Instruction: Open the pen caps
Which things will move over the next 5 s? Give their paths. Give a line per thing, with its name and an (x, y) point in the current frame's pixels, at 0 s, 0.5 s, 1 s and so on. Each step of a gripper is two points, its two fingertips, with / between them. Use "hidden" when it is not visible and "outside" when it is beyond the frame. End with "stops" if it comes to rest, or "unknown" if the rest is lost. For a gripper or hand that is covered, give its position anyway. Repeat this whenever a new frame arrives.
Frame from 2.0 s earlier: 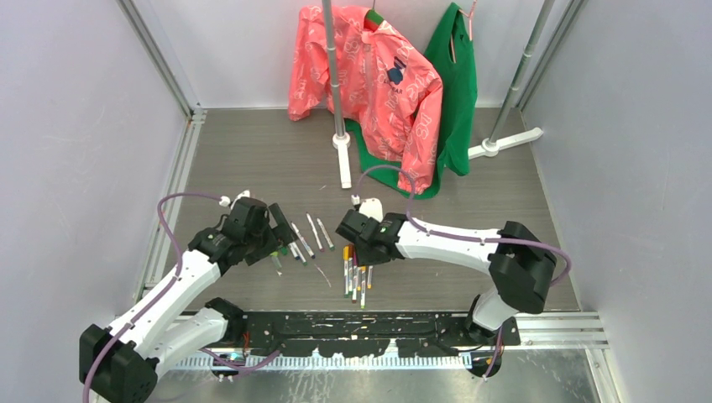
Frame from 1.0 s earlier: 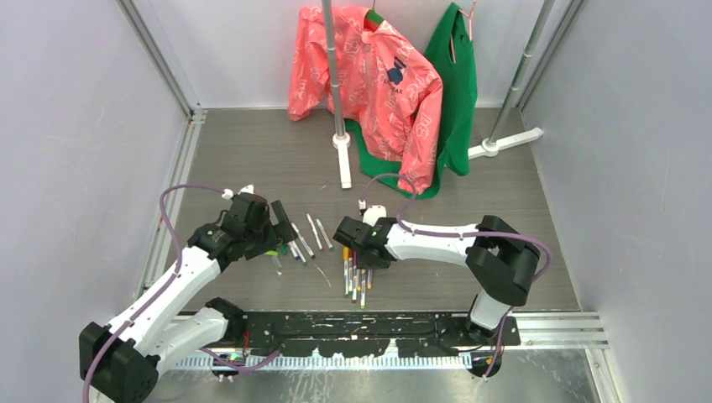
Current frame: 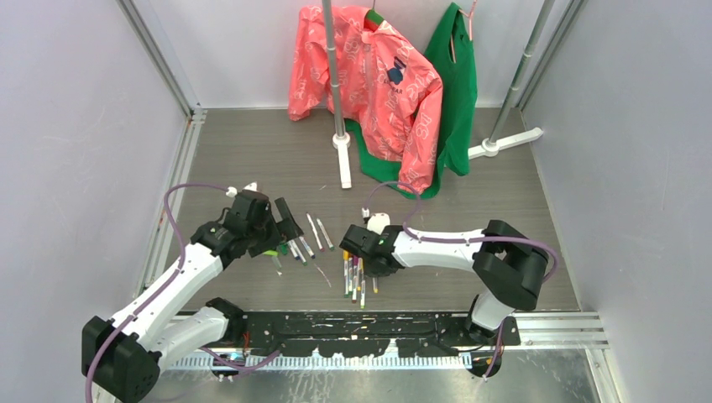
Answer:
white pen with yellow end: (373, 269) (359, 259) (327, 256) (308, 255) (304, 257) (304, 263) (313, 279) (332, 291) (332, 261) (319, 240) (320, 232)
robot's left gripper: (273, 244)/(301, 231) (293, 240)/(316, 223) (302, 240)/(323, 221) (309, 237)/(320, 224) (310, 236)/(313, 232) (307, 241)/(309, 239) (303, 244)/(305, 241) (299, 212)/(300, 209) (281, 237)/(283, 235) (267, 254)/(270, 251) (265, 259)/(268, 257)
robot's right gripper: (375, 272)/(376, 271) (357, 262)/(359, 261) (328, 260)/(330, 259) (308, 256)/(310, 256) (306, 260)/(307, 260) (306, 266)/(308, 266) (307, 270)/(308, 269) (338, 300)/(340, 299) (338, 260)/(340, 260) (320, 242)/(321, 242) (321, 239)/(323, 238)

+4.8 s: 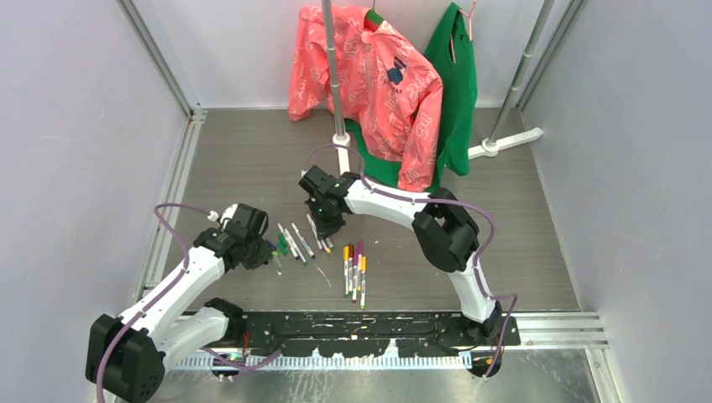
white pen with lime end: (363, 283) (363, 283) (363, 283) (363, 283) (363, 283) (363, 283) (363, 283) (363, 283) (362, 284) (362, 278) (351, 271)
robot's left gripper: (265, 258)/(268, 256) (264, 263)/(268, 259) (263, 264)/(269, 260) (258, 259)/(274, 247) (264, 256)/(281, 243) (266, 257)/(286, 242) (266, 256)/(286, 242) (267, 256)/(286, 242) (266, 257)/(292, 239) (273, 259)/(297, 239) (286, 250)/(305, 231)
robot's right gripper: (321, 238)/(322, 237) (321, 239)/(323, 238) (320, 239)/(326, 237) (329, 226)/(336, 224) (370, 259)/(381, 257) (359, 278)/(371, 276) (358, 286)/(369, 284) (361, 293)/(372, 291) (363, 293)/(366, 293) (373, 292)/(376, 292) (351, 277)/(354, 276)

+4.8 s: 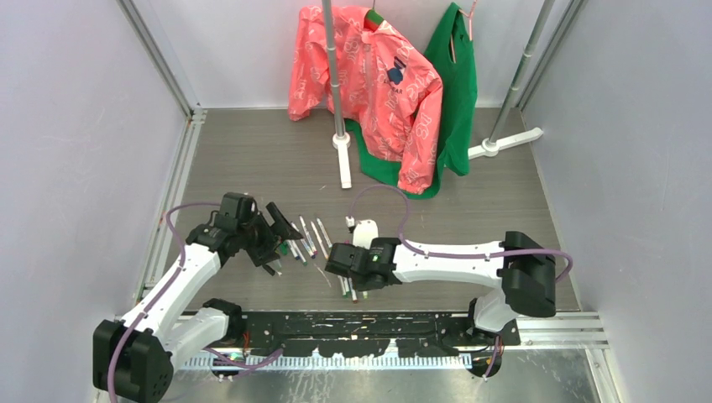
white pen with lime end: (362, 273) (331, 268) (303, 261) (297, 259) (297, 259) (297, 260) (297, 260) (309, 265) (324, 270) (319, 251) (315, 236)
yellow pen cap: hidden hidden hidden hidden hidden hidden (288, 243) (286, 236) (283, 226) (272, 243) (265, 254)
robot's left gripper: (280, 255)/(301, 236) (292, 246)/(308, 228) (294, 244)/(307, 229) (291, 244)/(299, 236) (293, 240)/(295, 239) (294, 238)/(295, 237) (294, 237)/(296, 236) (296, 239)/(298, 237) (285, 222)/(287, 220) (269, 239)/(271, 238) (261, 249)/(264, 247)
robot's right gripper: (363, 281)/(365, 281) (333, 276)/(335, 275) (306, 270)/(309, 269) (300, 267)/(302, 267) (299, 268)/(302, 267) (296, 266)/(302, 264) (298, 260)/(298, 260) (301, 263)/(303, 263) (325, 274)/(327, 273) (319, 253)/(321, 253) (314, 237)/(317, 237)

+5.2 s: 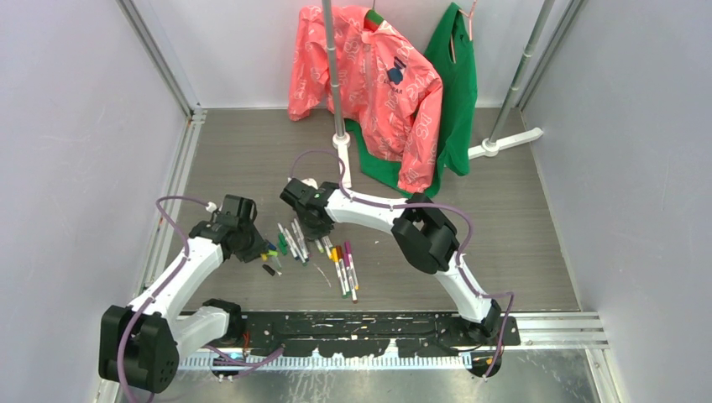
yellow pen cap: (264, 256) (258, 281) stops
white pen with orange end: (352, 265) (352, 265) (352, 265) (352, 265) (352, 265) (354, 265) (353, 265) (353, 265) (345, 261) (320, 254) (313, 255)
robot's left gripper: (260, 254)/(266, 250) (257, 246)/(266, 240) (257, 233)/(267, 227) (261, 235)/(270, 228) (261, 236)/(270, 230) (262, 236)/(271, 231) (263, 235)/(271, 229) (270, 235)/(278, 228) (290, 236)/(297, 229) (307, 237)/(315, 232) (307, 236)/(315, 230)
robot's right gripper: (313, 238)/(317, 237) (313, 239)/(321, 236) (333, 232)/(342, 229) (357, 260)/(366, 257) (352, 268)/(360, 265) (352, 270)/(360, 268) (351, 271)/(356, 270) (355, 272)/(358, 271) (345, 264)/(347, 263) (320, 257)/(323, 256) (315, 259)/(317, 258)

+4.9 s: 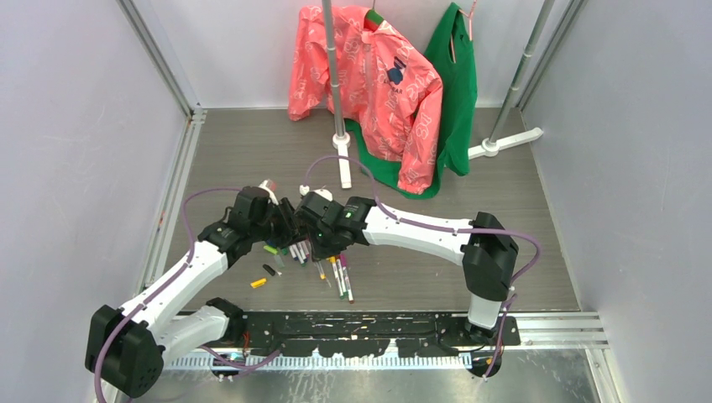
white pen with orange end: (314, 255) (309, 255) (307, 254) (303, 253) (304, 261) (320, 287) (316, 263) (313, 237) (303, 230) (305, 233) (307, 236)
magenta pen cap: hidden hidden hidden (294, 235) (285, 225) (276, 204) (266, 221) (264, 237) hidden (260, 258) (260, 258)
robot's left gripper: (307, 236)/(315, 230) (307, 234)/(310, 232) (302, 233)/(304, 231) (293, 233)/(295, 232) (290, 232)/(292, 231) (275, 193)/(276, 191) (263, 220)/(265, 218) (261, 236)/(264, 233) (261, 251)/(265, 246) (259, 254)/(266, 246) (256, 248)/(263, 240)
robot's right gripper: (315, 259)/(318, 258) (311, 259)/(313, 258) (308, 259)/(310, 258) (303, 259)/(306, 258) (300, 258)/(303, 258) (323, 298)/(326, 297) (314, 259)/(317, 258) (311, 239)/(313, 238) (304, 237)/(307, 236) (305, 239)/(310, 237) (318, 231)/(326, 229)

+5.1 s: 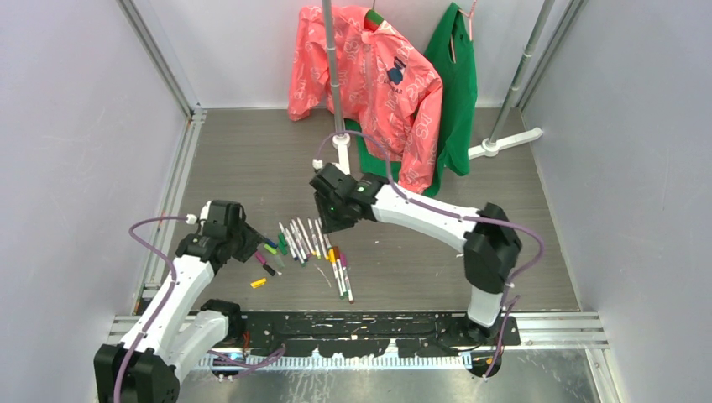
white pen with purple cap: (347, 278) (347, 278) (347, 278) (347, 278) (348, 278) (349, 277) (348, 281) (338, 276) (318, 267) (297, 262) (294, 265)
robot's left gripper: (256, 247)/(263, 239) (260, 245)/(267, 237) (263, 243)/(271, 235) (263, 242)/(271, 234) (263, 241)/(271, 234) (264, 240)/(271, 233) (264, 237)/(272, 229) (275, 241)/(282, 234) (289, 243)/(296, 235) (293, 242)/(298, 236) (288, 243)/(289, 242)
robot's right gripper: (325, 231)/(333, 229) (350, 272)/(359, 269) (345, 278)/(354, 275) (345, 278)/(353, 275) (346, 279)/(354, 276) (345, 279)/(352, 277) (344, 281)/(345, 280) (341, 273)/(342, 273) (310, 262)/(311, 262) (297, 260)/(297, 260) (294, 263)/(294, 263)

